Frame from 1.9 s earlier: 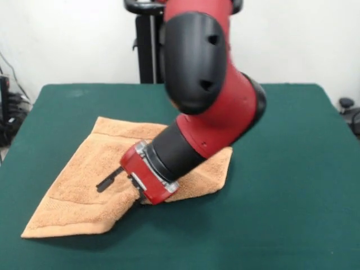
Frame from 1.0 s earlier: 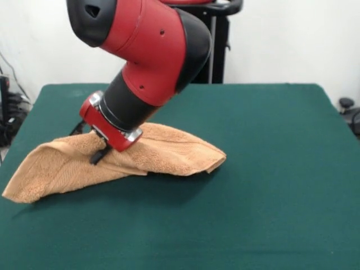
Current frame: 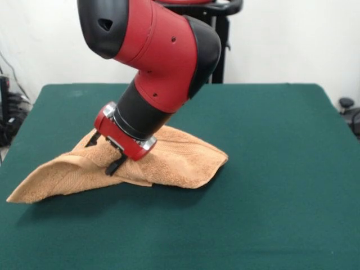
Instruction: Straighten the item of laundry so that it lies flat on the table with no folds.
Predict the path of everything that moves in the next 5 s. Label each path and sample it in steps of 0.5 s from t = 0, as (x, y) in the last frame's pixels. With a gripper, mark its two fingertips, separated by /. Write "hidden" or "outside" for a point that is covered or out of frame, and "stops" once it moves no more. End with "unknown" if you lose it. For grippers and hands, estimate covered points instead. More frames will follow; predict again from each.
orange towel: (116, 160) (123, 166) (125, 169) (125, 169) (126, 171) (152, 171) (172, 169) (180, 168) (180, 166) (182, 169) (182, 169)
gripper: (106, 171)/(90, 157) (120, 196)/(102, 183) (135, 199)/(117, 187) (136, 201)/(118, 189) (138, 202)/(120, 190) (179, 198)/(161, 187) (214, 191)/(195, 181) (227, 187)/(208, 178) (228, 134)/(212, 122) (247, 82)/(239, 63) (227, 101)/(219, 83)

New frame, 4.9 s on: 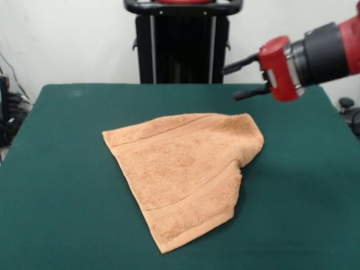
orange towel: (182, 169) (182, 169) (182, 169) (183, 169) (184, 169) (186, 169) (195, 170) (203, 171) (205, 172) stops
gripper: (235, 94)/(228, 75) (205, 125)/(196, 109) (205, 139)/(196, 125) (225, 138)/(216, 126) (234, 138)/(224, 126) (236, 139)/(226, 126) (248, 143)/(237, 131) (260, 151)/(247, 139) (262, 152)/(248, 141) (262, 153)/(247, 142) (273, 150)/(258, 139)

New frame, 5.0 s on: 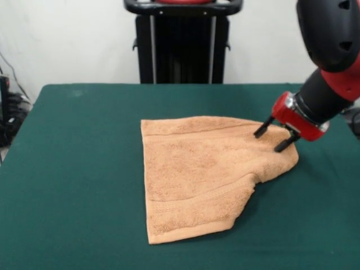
gripper: (273, 150)/(258, 139) (302, 148)/(286, 138) (308, 148)/(292, 138) (305, 153)/(290, 143) (306, 154)/(293, 142) (307, 154)/(298, 139) (308, 154)/(303, 136) (309, 154)/(307, 135) (312, 166)/(308, 146) (314, 176)/(309, 156) (317, 178)/(311, 158)

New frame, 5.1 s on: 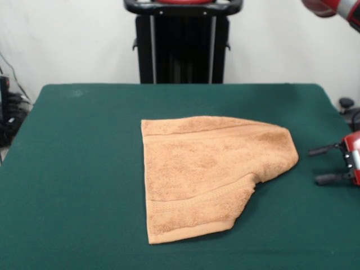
gripper: (317, 178)/(311, 158) (322, 184)/(315, 163) (334, 189)/(324, 168) (349, 197)/(333, 178) (335, 199)/(319, 180) (289, 192)/(277, 172) (259, 178)/(250, 158) (262, 177)/(254, 157) (264, 184)/(255, 164) (260, 177)/(260, 177) (260, 179)/(259, 177)

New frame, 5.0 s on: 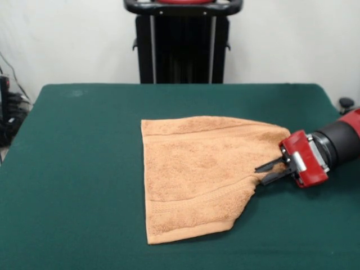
orange towel: (206, 172) (206, 172) (206, 172) (206, 173) (206, 173) (206, 174) (204, 176) (190, 180) (165, 181) (158, 178) (157, 177)
gripper: (260, 179)/(259, 177) (266, 192)/(255, 172) (265, 195)/(254, 175) (267, 199)/(255, 180) (267, 200)/(254, 180) (267, 200)/(252, 182) (265, 209)/(247, 194) (252, 217)/(232, 205) (188, 221)/(168, 212) (174, 211)/(155, 205) (178, 210)/(158, 205)

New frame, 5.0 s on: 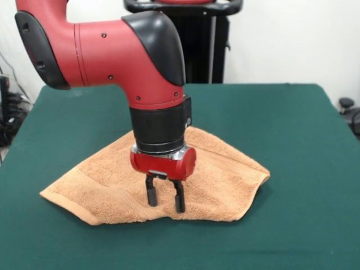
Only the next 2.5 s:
gripper: (178, 210)/(158, 205) (199, 198)/(180, 195) (227, 187)/(209, 186) (227, 182)/(213, 185) (229, 162)/(216, 170) (250, 123)/(238, 133)

